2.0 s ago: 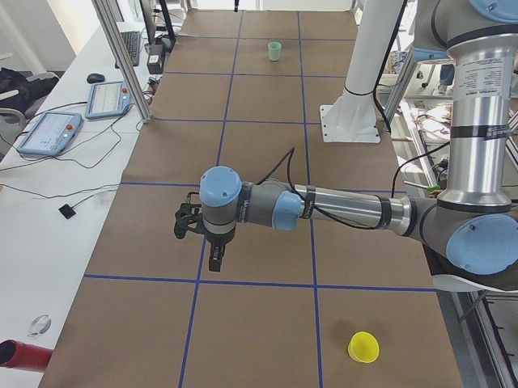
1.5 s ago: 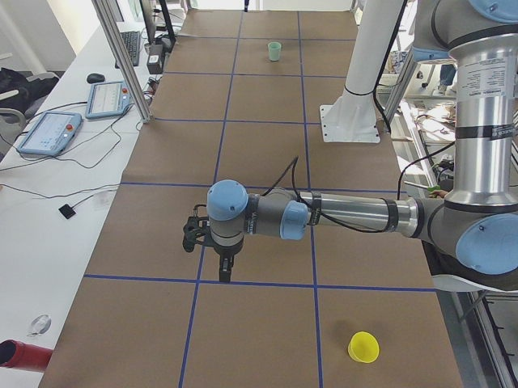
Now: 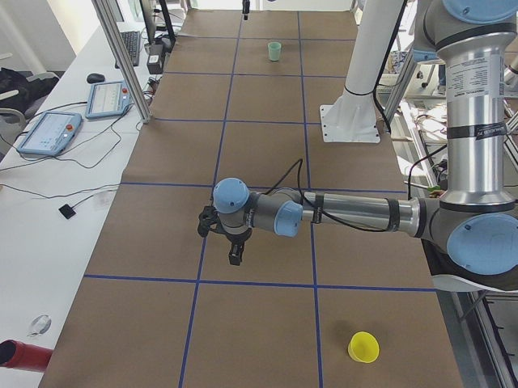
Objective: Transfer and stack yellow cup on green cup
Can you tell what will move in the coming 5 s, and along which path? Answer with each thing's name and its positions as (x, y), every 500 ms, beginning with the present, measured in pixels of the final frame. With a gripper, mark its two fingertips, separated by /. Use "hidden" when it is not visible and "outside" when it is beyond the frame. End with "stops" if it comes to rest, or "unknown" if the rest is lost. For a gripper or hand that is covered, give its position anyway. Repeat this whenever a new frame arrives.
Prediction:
robot's left gripper: (239, 260)/(245, 234) (255, 273)/(250, 247) (264, 274)/(248, 254) (275, 284)/(252, 272) (299, 297)/(273, 295) (329, 319)/(302, 326) (344, 321)/(318, 332) (352, 324)/(328, 337) (360, 335)/(335, 349) (366, 333)/(341, 348) (371, 340)/(346, 354)
robot's right gripper: (245, 21)/(244, 15) (245, 22)/(244, 16) (246, 27)/(245, 21) (247, 32)/(245, 26) (246, 32)/(243, 26) stops

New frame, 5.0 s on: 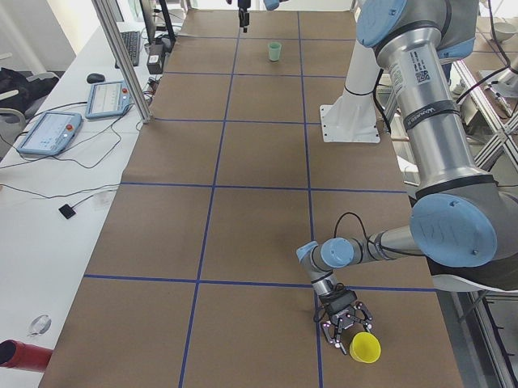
yellow cup: (365, 348) (368, 359) (369, 369) (348, 378) (326, 386) (262, 350) (202, 292) (178, 221) (189, 154) (208, 119) (229, 91)
robot's left gripper: (371, 340)/(346, 354) (372, 342)/(350, 356) (377, 366)/(358, 376) outside outside (271, 364)/(250, 356) (208, 305)/(192, 293) (170, 224)/(161, 212) (187, 160)/(184, 150) (218, 118)/(220, 111) (230, 98)/(234, 90)
robot's right gripper: (245, 34)/(241, 29) (245, 34)/(241, 29) (243, 33)/(240, 28) (242, 32)/(239, 27) (241, 32)/(238, 27) (239, 32)/(238, 27) (238, 33)/(238, 27) (237, 34)/(237, 29) (231, 34)/(232, 29) (227, 33)/(228, 28) (223, 36)/(225, 32)

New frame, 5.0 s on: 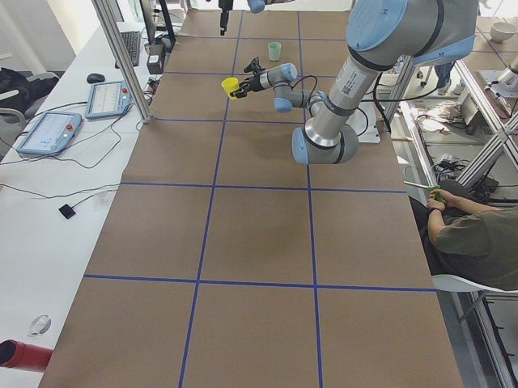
yellow cup: (231, 88) (236, 76) (236, 72) (236, 69) (236, 67) stops
robot's left gripper: (231, 96)/(236, 88) (234, 82)/(242, 76) (233, 76)/(241, 71) (233, 74)/(241, 69) (233, 71)/(241, 67) stops
robot's right gripper: (222, 36)/(224, 32) (221, 44)/(223, 40) (226, 52)/(227, 49) (231, 57)/(232, 54) (234, 59)/(235, 56) (235, 59)/(236, 57) stops

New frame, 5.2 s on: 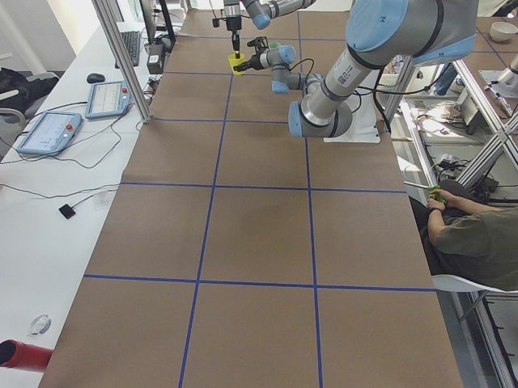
yellow cup: (237, 64) (237, 56) (237, 49) (236, 41) (247, 39) (257, 38) (262, 38) (266, 39) (269, 40) (271, 39) (273, 39)
robot's left gripper: (235, 69)/(243, 65) (238, 66)/(247, 61) (238, 65)/(248, 59) (238, 65)/(248, 59) (230, 63)/(240, 57) (207, 73)/(216, 65) (191, 96)/(198, 84) (181, 116)/(187, 102) (172, 137)/(176, 121) (170, 150)/(174, 134) (169, 154)/(174, 137)
robot's right gripper: (238, 60)/(238, 60) (237, 58)/(237, 58) (237, 51)/(237, 51) (237, 38)/(237, 38) (247, 31)/(247, 31) (258, 33)/(258, 32) (264, 34)/(264, 34) (267, 35)/(267, 34) (269, 34)/(269, 34) (274, 33)/(274, 33) (274, 34)/(274, 33)

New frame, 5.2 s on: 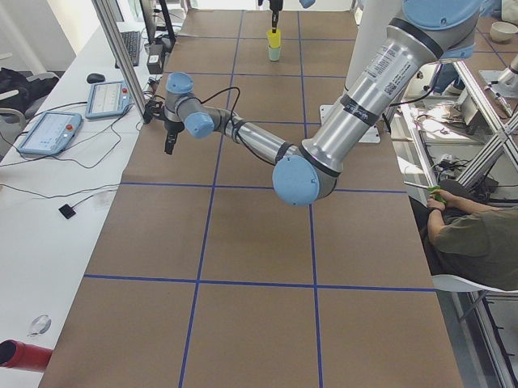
robot's left gripper: (170, 154)/(175, 138) (169, 158)/(175, 141) (173, 176)/(183, 159) (190, 201)/(201, 181) (193, 237)/(206, 213) (193, 262)/(207, 237) (197, 268)/(209, 242) stops
robot's right gripper: (274, 34)/(274, 34) (272, 37)/(273, 33) (266, 38)/(268, 31) (249, 36)/(252, 30) (237, 22)/(240, 16) (237, 11)/(239, 5) stops

